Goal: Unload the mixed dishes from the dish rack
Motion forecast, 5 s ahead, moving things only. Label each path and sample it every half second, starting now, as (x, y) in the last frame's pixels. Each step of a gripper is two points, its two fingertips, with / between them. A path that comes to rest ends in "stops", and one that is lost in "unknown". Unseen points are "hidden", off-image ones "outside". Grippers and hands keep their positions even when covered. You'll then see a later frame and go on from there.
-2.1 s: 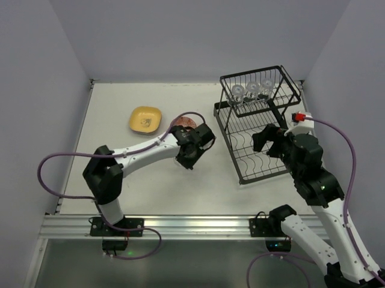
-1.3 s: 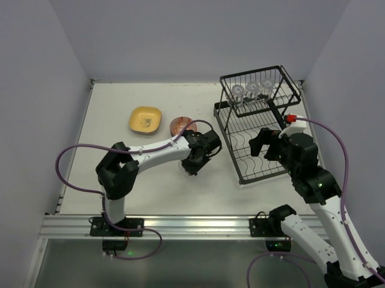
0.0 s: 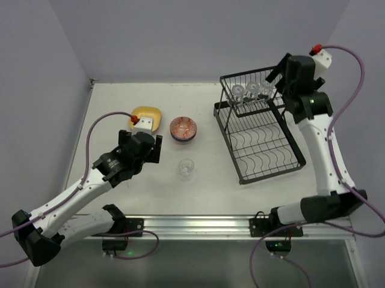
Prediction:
clear drinking glass: (265, 89) (265, 89) (265, 90) (265, 89) (278, 80) (223, 101) (202, 110) (202, 108) (203, 106) hidden (207, 167)
robot's left gripper: (131, 146)/(154, 149) (126, 143)/(150, 144) (128, 144)/(151, 145) (128, 144)/(152, 145) (154, 137)/(174, 143) (198, 122)/(203, 140) (200, 119)/(205, 137) (201, 125)/(201, 125) (211, 122)/(211, 122) (207, 173)/(207, 173) (210, 174)/(210, 174)
robot's right gripper: (276, 75)/(296, 90) (265, 71)/(281, 85) (262, 79)/(274, 90) (266, 79)/(274, 86) (283, 72)/(291, 81) (218, 104)/(220, 105) (207, 108)/(208, 107) (208, 117)/(207, 112) (251, 116)/(269, 125) (276, 134)/(299, 142) (273, 139)/(297, 145)

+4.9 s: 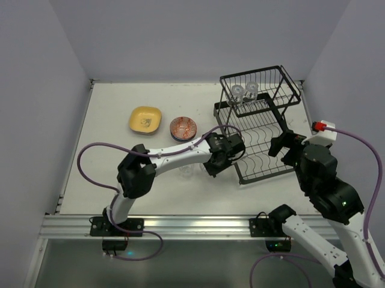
clear drinking glass: (251, 91) (251, 91) (251, 91) (251, 91) (252, 91) (255, 91) (252, 93) (230, 108) (223, 119) (217, 117) (214, 113)
robot's left gripper: (210, 173)/(211, 174) (205, 168)/(211, 178) (192, 122)/(211, 135) (101, 125)/(125, 118) (115, 141)/(138, 137) (119, 140)/(141, 137) (142, 131)/(160, 133) (193, 119)/(192, 138) (203, 118)/(199, 133) (209, 122)/(208, 125) (204, 111)/(204, 111)
robot's right gripper: (273, 138)/(297, 145) (272, 139)/(297, 146) (272, 120)/(296, 128) (251, 78)/(272, 85) (249, 88)/(268, 92) (249, 91)/(262, 93) (258, 79)/(272, 81) (225, 117)/(227, 109) (222, 129)/(219, 118) (213, 129)/(211, 118) (212, 125)/(215, 109)

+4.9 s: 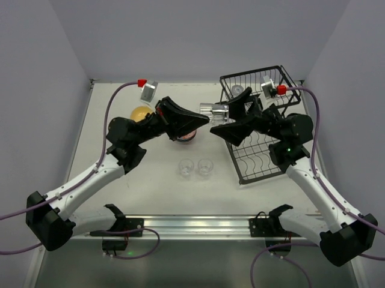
clear drinking glass: (214, 113) hidden (160, 159) (163, 164) (165, 166) stops
clear drinking glass: (236, 95) (236, 95) (236, 95) (236, 95) (236, 95) (236, 95) (236, 95) (236, 95) (237, 95) (239, 95) (244, 92)
robot's left gripper: (208, 118)/(208, 118) (165, 133)/(165, 133) (166, 161)/(166, 161) (173, 168)/(173, 168) (170, 166)/(176, 169) (140, 135)/(163, 138) (102, 142)/(126, 137) (113, 141)/(136, 138) (118, 141)/(141, 139) (120, 141)/(143, 139) (121, 141)/(144, 139)
robot's right gripper: (212, 130)/(211, 111) (233, 119)/(252, 118) (235, 134)/(254, 132) (235, 135)/(254, 134) (234, 137)/(254, 134) (244, 116)/(264, 119) (242, 83)/(260, 86) (238, 89)/(254, 91) (233, 85)/(249, 86) (233, 92)/(248, 93) (239, 93)/(253, 94)

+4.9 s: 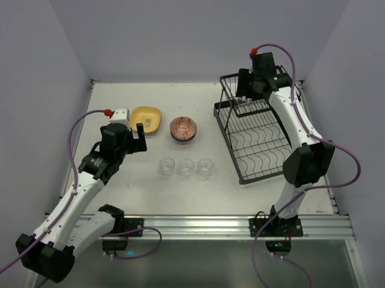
clear drinking glass: (243, 95) (248, 81) (239, 88) (226, 100) (213, 112) (170, 109) (153, 133) (147, 165) stops
robot's left gripper: (121, 141)/(144, 139) (133, 136)/(155, 137) (194, 117)/(194, 133) (202, 121)/(198, 129) (203, 122)/(203, 122) (180, 109)/(180, 109) (143, 146)/(143, 146) (153, 167)/(153, 167) (152, 168)/(154, 169) (132, 142)/(155, 144) (91, 140)/(118, 134)
robot's right gripper: (239, 94)/(252, 95) (247, 78)/(261, 80) (210, 114)/(213, 108) (208, 122)/(206, 113) (208, 123)/(207, 113) (204, 118)/(212, 110) (228, 127)/(246, 125) (232, 135)/(252, 132) (232, 137)/(251, 133) (240, 134)/(261, 132) (273, 146)/(297, 147)

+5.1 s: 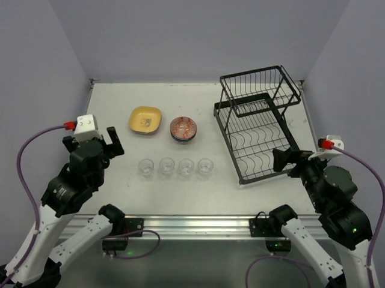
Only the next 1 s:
robot's left gripper: (88, 143)/(115, 137) (72, 153)/(99, 146) (74, 151)/(101, 145)
robot's right gripper: (275, 149)/(299, 150) (281, 156)/(306, 158) (281, 154)/(306, 156)

